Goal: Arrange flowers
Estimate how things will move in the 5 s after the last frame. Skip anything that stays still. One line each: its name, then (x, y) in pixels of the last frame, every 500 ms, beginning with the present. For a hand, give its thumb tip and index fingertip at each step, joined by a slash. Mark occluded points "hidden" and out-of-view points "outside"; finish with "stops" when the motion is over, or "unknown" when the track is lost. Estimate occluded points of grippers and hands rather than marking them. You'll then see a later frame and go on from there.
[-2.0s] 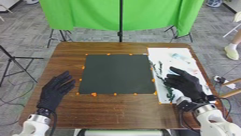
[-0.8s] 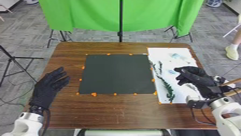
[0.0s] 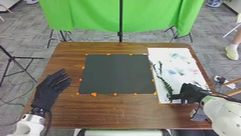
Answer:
green leafy sprig: (167, 88) (167, 88) (167, 88) (167, 89) (166, 89) (166, 89) (166, 88) (166, 87) (158, 74) (131, 66) (107, 68)
left hand: (49, 76)/(64, 70) (50, 76)/(66, 70) (50, 76)/(66, 70) (51, 76)/(66, 70) (51, 76)/(66, 70) (51, 76)/(67, 70) (51, 76)/(66, 71) (51, 77)/(66, 71) (47, 79)/(63, 73) (45, 83)/(60, 78) (45, 87)/(60, 81)
right hand: (169, 97)/(181, 92) (164, 95)/(173, 93) (167, 94)/(176, 88) (167, 95)/(174, 89) (166, 95)/(171, 91) (166, 96)/(169, 92) (167, 94)/(169, 90) (168, 92)/(168, 88) (158, 77)/(158, 74) (129, 66)/(129, 63) (106, 71)/(105, 67)

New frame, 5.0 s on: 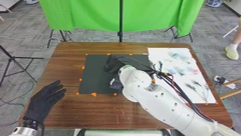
green leafy sprig: (107, 68) (101, 77) (98, 82) stops
left hand: (45, 87)/(60, 81) (49, 83)/(64, 78) (52, 84)/(67, 79) (54, 83)/(68, 78) (54, 83)/(69, 78) (53, 84)/(68, 79) (51, 86)/(65, 80) (49, 87)/(64, 81) (48, 88)/(62, 82) stops
right hand: (106, 71)/(105, 67) (98, 84)/(99, 78) (95, 88)/(94, 81) (94, 88)/(93, 80) (94, 88)/(92, 78) (100, 78)/(102, 68) (107, 66)/(113, 57) (132, 62)/(142, 54) (183, 71)/(196, 64) (202, 82)/(216, 75) (198, 90)/(212, 83)

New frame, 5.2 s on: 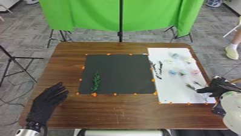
three-branched sprig with buds: (198, 90) (199, 90) (199, 90) (183, 68) (151, 74) (125, 79) (119, 83) stops
left hand: (47, 89)/(62, 83) (47, 89)/(62, 83) (47, 89)/(62, 83) (47, 89)/(62, 83) (49, 88)/(64, 83) (51, 88)/(66, 82) stops
right hand: (197, 91)/(209, 85) (199, 92)/(207, 87) (201, 93)/(203, 90) (184, 70)/(189, 66) (150, 75)/(154, 71) (122, 79)/(125, 75) (115, 83)/(116, 78) (114, 73)/(118, 67) (123, 76)/(124, 72) (127, 88)/(128, 83) (126, 92)/(127, 87)

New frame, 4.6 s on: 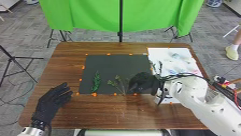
right hand: (128, 91)/(129, 85) (126, 92)/(126, 87) (123, 92)/(123, 88) (119, 92)/(119, 87) (124, 90)/(124, 85) (142, 74)/(147, 66) (152, 68)/(160, 59) (154, 70)/(160, 61) (154, 70)/(159, 62) (153, 69)/(158, 62) (153, 69)/(157, 62)

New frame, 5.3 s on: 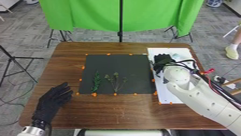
dark forked sprig: (156, 70) (155, 71) (155, 72) (153, 68) (145, 66) (137, 73) (136, 80) stops
right hand: (154, 69)/(155, 63) (151, 72)/(153, 66) (152, 73)/(153, 67) (150, 69)/(151, 64) (143, 67)/(144, 61) (134, 73)/(135, 68) (133, 83)/(134, 77) (132, 82)/(134, 76) (135, 78)/(138, 71) (150, 64)/(153, 54) (166, 75)/(169, 64)

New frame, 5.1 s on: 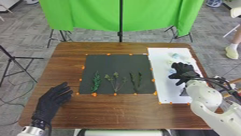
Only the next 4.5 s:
blue flower with yellow centre: (172, 72) (163, 70) (152, 67) (108, 63) (85, 79) (84, 80) (84, 88) stops
left hand: (52, 88)/(67, 82) (45, 83)/(61, 77) (37, 76)/(53, 71) (36, 74)/(52, 68) (41, 70)/(56, 65) (46, 67)/(62, 62) (49, 66)/(64, 62) (43, 72)/(59, 67) (39, 77)/(55, 71) (39, 78)/(54, 73)
right hand: (169, 77)/(172, 66) (161, 74)/(163, 65) (150, 69)/(151, 63) (108, 65)/(106, 59) (84, 79)/(82, 74) (84, 80)/(81, 75) (83, 81)/(82, 72) (95, 66)/(94, 53) (146, 57)/(148, 42) (182, 70)/(185, 55)

